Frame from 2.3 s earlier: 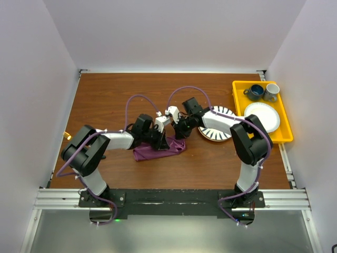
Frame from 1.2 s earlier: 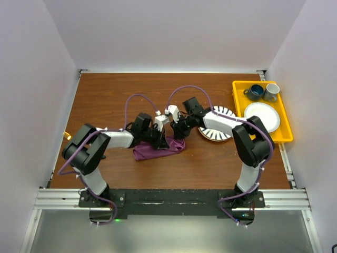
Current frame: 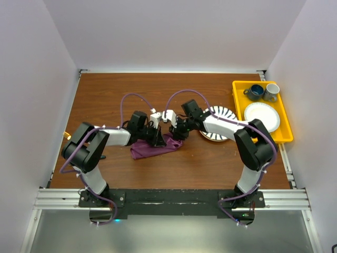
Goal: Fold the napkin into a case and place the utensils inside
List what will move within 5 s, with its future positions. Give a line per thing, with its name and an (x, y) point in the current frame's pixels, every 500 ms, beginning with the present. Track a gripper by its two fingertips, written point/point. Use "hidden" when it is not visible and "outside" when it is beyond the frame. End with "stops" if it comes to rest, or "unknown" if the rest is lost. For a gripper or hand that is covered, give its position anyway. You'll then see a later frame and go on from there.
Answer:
robot's left gripper: (165, 144)/(165, 144) (165, 144)/(165, 144) (165, 144)/(165, 144) (164, 143)/(164, 143) (164, 143)/(164, 143) (164, 143)/(164, 143) (165, 138)/(165, 138) (165, 138)/(165, 138) (166, 138)/(166, 138) (168, 134)/(168, 134) (167, 136)/(167, 136)
robot's right gripper: (173, 139)/(173, 135) (173, 141)/(173, 133) (172, 139)/(172, 134) (172, 139)/(171, 137) (171, 135)/(171, 135) (169, 131)/(169, 131) (170, 135)/(170, 135) stops

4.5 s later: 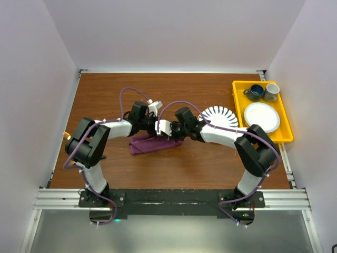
robot's left gripper: (168, 134)/(168, 134) (167, 136)/(167, 136) (167, 136)/(167, 136) (167, 136)/(167, 136) (167, 136)/(167, 136) (167, 136)/(167, 136) (167, 136)/(167, 136) (167, 136)/(167, 136) (167, 136)/(167, 136) (167, 135)/(167, 135) (158, 135)/(162, 135)
robot's right gripper: (170, 136)/(170, 136) (170, 136)/(170, 136) (169, 137)/(170, 131) (170, 137)/(171, 131) (171, 134)/(172, 129) (172, 131)/(172, 129) (170, 134)/(171, 127) (169, 137)/(171, 127) (171, 135)/(172, 130) stops

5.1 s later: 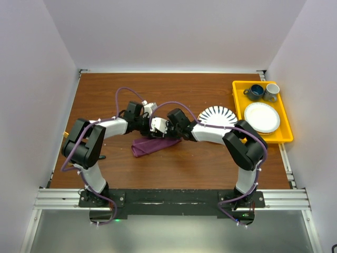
robot's right gripper: (172, 132)/(172, 132) (172, 132)/(172, 132) (172, 132)/(172, 131) (172, 131)/(172, 131) (172, 131)/(172, 131) (171, 132)/(172, 124) (173, 132)/(174, 126) (174, 127)/(174, 127) (173, 129)/(174, 123) (175, 130)/(176, 128) (175, 130)/(175, 130)

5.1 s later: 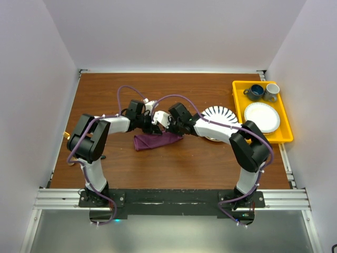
robot's left gripper: (161, 133)/(161, 133) (161, 133)/(161, 133) (161, 133)/(161, 133) (161, 133)/(161, 133) (161, 133)/(161, 133) (161, 133)/(161, 133) (160, 133)/(161, 133) (151, 116)/(156, 120) (151, 127)/(153, 134) (153, 130)/(155, 135) (155, 131)/(156, 134)

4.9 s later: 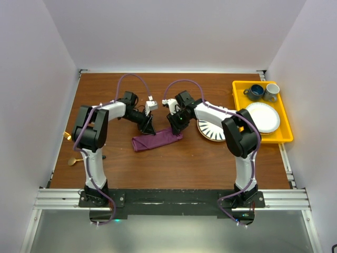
purple cloth napkin: (157, 140) (157, 140) (156, 137) (155, 132) (157, 125) (158, 120) (158, 118) (159, 113) (157, 117) (155, 126) (156, 128)
robot's left gripper: (155, 131)/(156, 134) (156, 133)/(156, 133) (155, 130)/(155, 130) (154, 127)/(154, 127) (157, 120)/(157, 120) (158, 115)/(158, 115) (158, 116)/(158, 116) (150, 105)/(152, 113) (117, 93)/(125, 99) (117, 105)/(125, 108) (133, 113)/(135, 113)
robot's right gripper: (173, 134)/(175, 132) (173, 134)/(175, 132) (170, 128)/(178, 123) (174, 118)/(181, 110) (167, 115)/(172, 104) (164, 117)/(168, 108) (162, 119)/(163, 115) (162, 113)/(162, 113) (161, 121)/(161, 121) (157, 136)/(158, 126) (159, 122)/(161, 116)

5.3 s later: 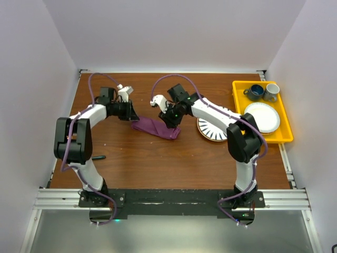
gold fork with dark handle: (78, 143) (78, 143) (78, 143) (78, 143) (78, 143) (78, 143) (78, 143) (78, 143) (78, 143) (89, 128) (131, 109)
robot's left gripper: (138, 119)/(139, 119) (137, 124)/(138, 124) (128, 117)/(131, 118) (133, 126)/(137, 126) (149, 118)/(153, 118) (127, 105)/(137, 107) (81, 135)/(91, 129) (71, 147)/(77, 142) (72, 143)/(75, 141) (81, 133)/(81, 133) (139, 86)/(139, 86)
robot's right gripper: (168, 128)/(169, 124) (170, 142)/(171, 138) (165, 130)/(169, 124) (173, 139)/(176, 133) (161, 154)/(165, 146) (164, 138)/(171, 127) (165, 108)/(176, 96) (166, 109)/(177, 98) (166, 110)/(177, 99) (166, 111)/(177, 99) (174, 114)/(187, 106)

